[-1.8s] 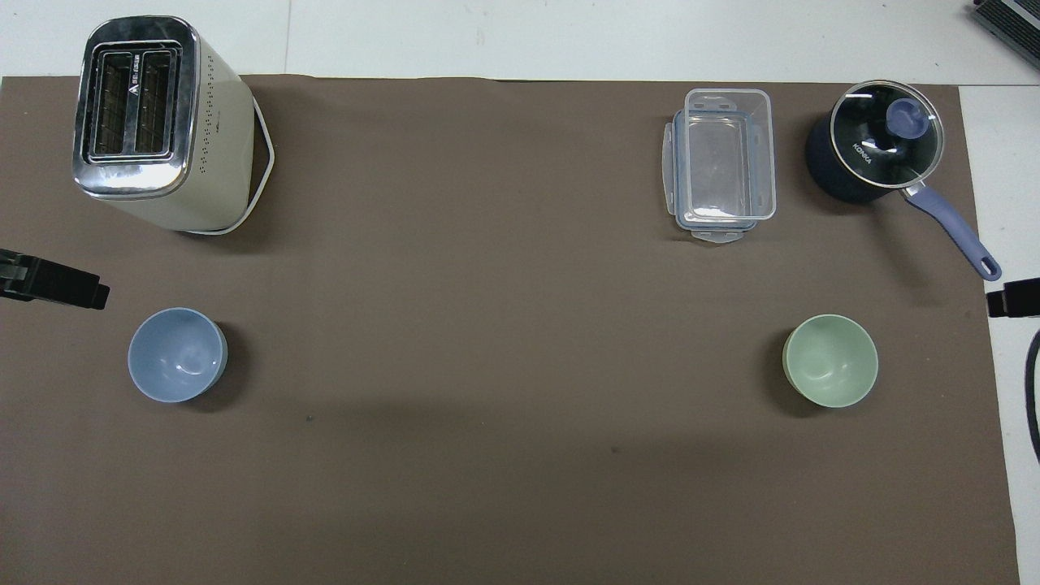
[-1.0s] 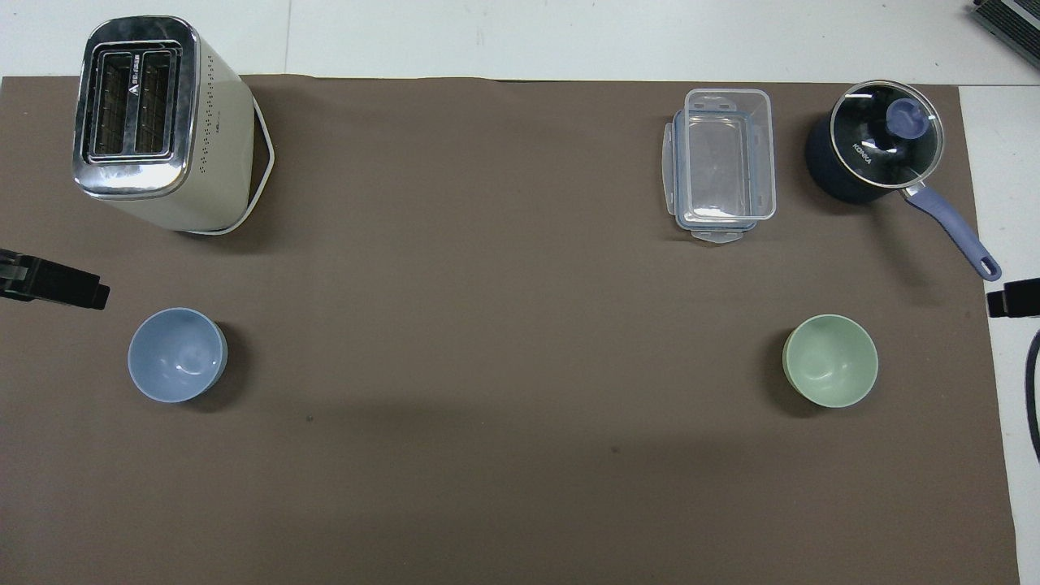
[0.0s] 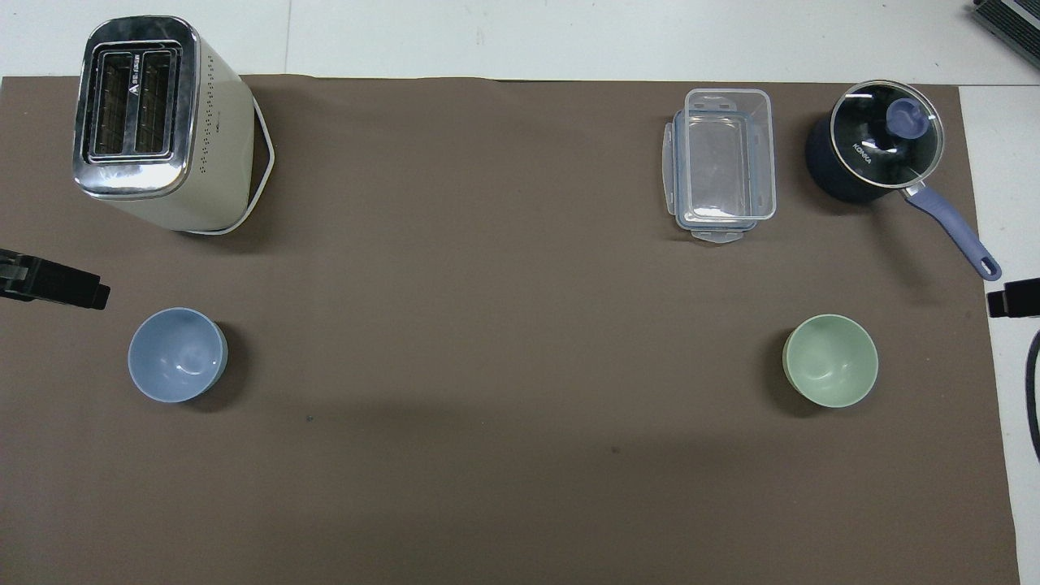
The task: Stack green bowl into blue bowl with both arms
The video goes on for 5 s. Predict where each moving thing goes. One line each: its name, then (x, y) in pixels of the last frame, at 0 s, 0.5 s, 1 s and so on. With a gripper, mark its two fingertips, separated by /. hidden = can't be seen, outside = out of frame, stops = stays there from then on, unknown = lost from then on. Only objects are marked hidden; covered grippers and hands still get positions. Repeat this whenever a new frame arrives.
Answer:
robot's left gripper: (96, 295)/(2, 280) (96, 295)/(3, 280) (96, 296)/(3, 280) (97, 296)/(4, 280) (97, 296)/(4, 281) (99, 298)/(6, 283) (104, 305)/(16, 293) (92, 314)/(19, 303) (118, 329)/(59, 318) (135, 337)/(85, 330) (153, 348)/(124, 345)

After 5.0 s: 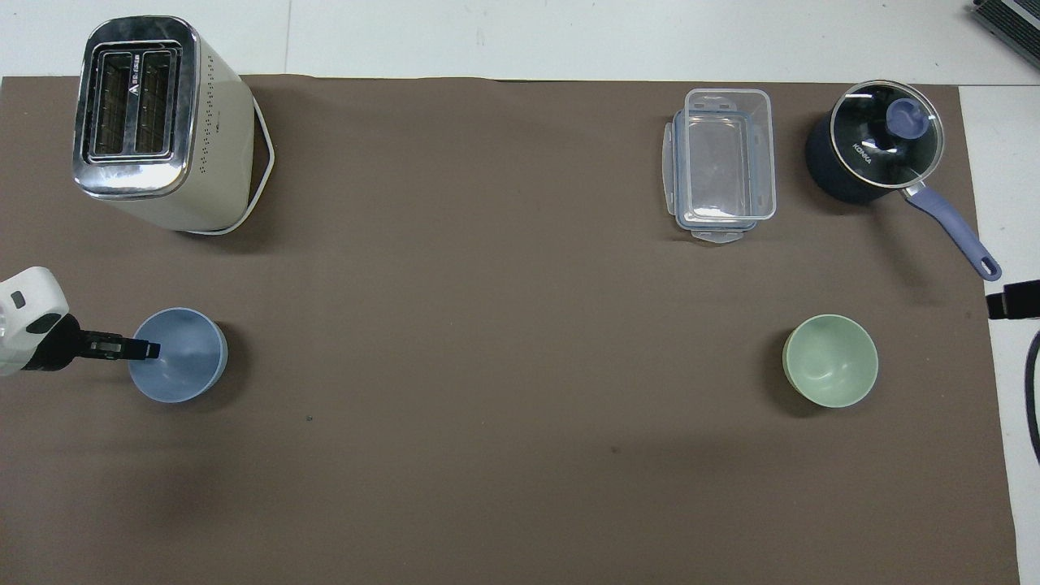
blue bowl: (177, 354) (175, 352) (168, 350) (230, 352) (350, 360) (443, 377) (484, 383) stops
robot's left gripper: (153, 348)/(128, 346) (143, 348)/(141, 348) (129, 342)/(126, 342) (196, 346)/(194, 346) (309, 356)/(307, 356) (419, 381)/(417, 381) (447, 381)/(445, 382) (457, 381)/(435, 383) (451, 356)/(393, 361) (334, 320)/(263, 315) (209, 269)/(129, 260)
robot's right gripper: outside/(988, 309) outside/(989, 309) outside/(989, 309) outside/(988, 309) outside/(990, 311) outside/(990, 312) outside/(989, 312) outside/(989, 313) outside/(970, 318) (935, 312)/(863, 318) (899, 330)/(840, 339)

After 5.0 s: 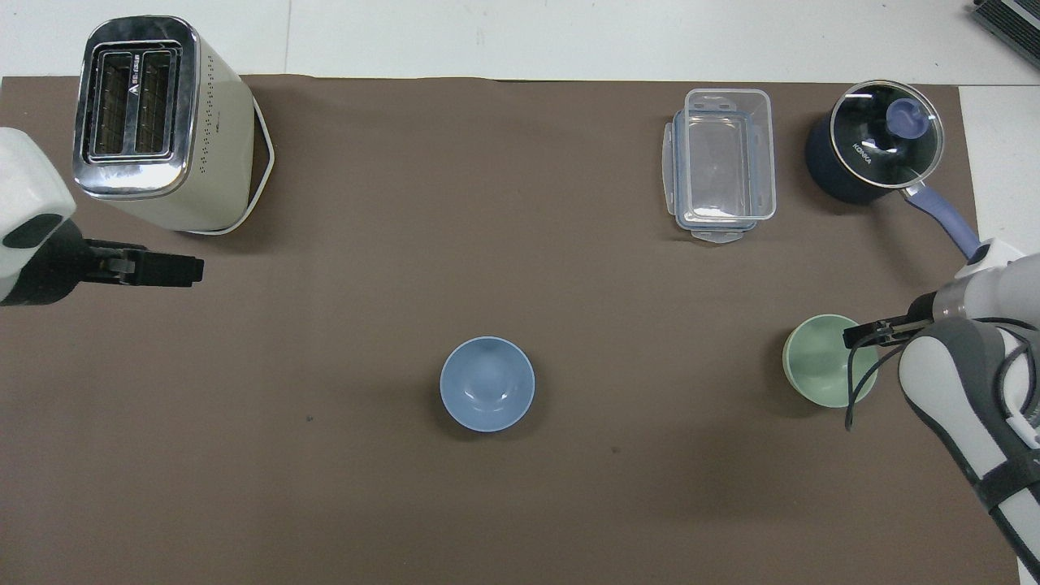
green bowl: (830, 361) (830, 361) (830, 360) (824, 339) (826, 317) (748, 304) (618, 313) (532, 330) (484, 358) (482, 371) (482, 375)
robot's left gripper: (200, 268)/(119, 258) (153, 266)/(68, 248) (150, 280)/(66, 259) (139, 284)/(54, 262) (135, 270)/(49, 248) (133, 265)/(45, 246) (133, 265)/(44, 248) (116, 269)/(25, 255) stops
robot's right gripper: (899, 332)/(841, 341) (885, 343)/(830, 350) (859, 345)/(840, 348) (857, 334)/(854, 334) (872, 307)/(868, 307) (774, 299)/(770, 299) (635, 317)/(632, 317) (543, 348)/(540, 347) (535, 365)/(532, 365) (532, 377)/(529, 377) (527, 379)/(524, 379)

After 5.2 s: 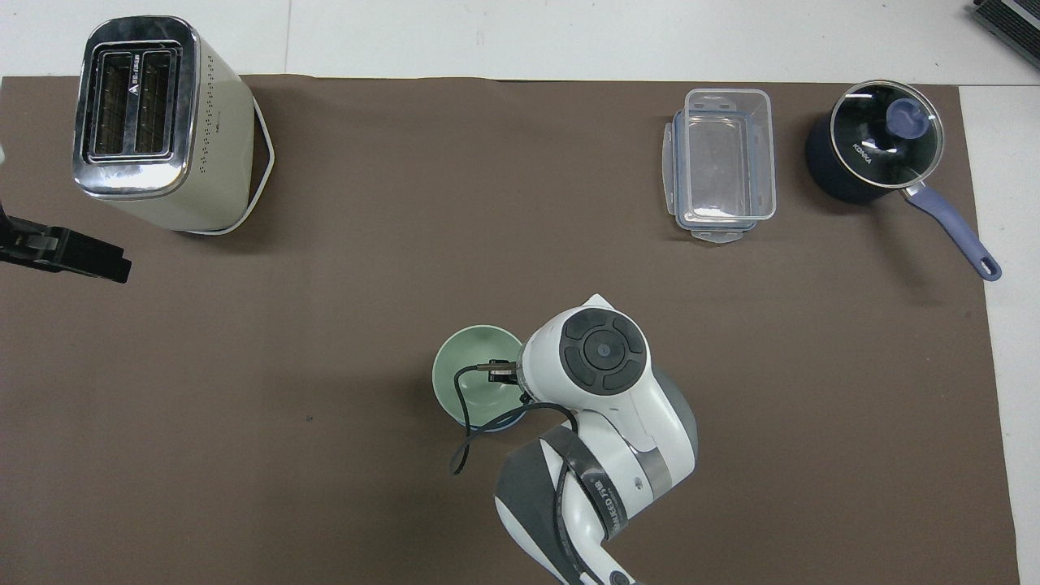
robot's right gripper: (527, 377)/(524, 377) (526, 381)/(523, 381) (526, 391)/(523, 391) (528, 387)/(524, 387) (526, 385)/(523, 385) (529, 386)/(522, 386) (553, 364)/(498, 363) (683, 298)/(613, 290) (834, 290)/(751, 275) (964, 298)/(876, 280) (1001, 309)/(910, 293)

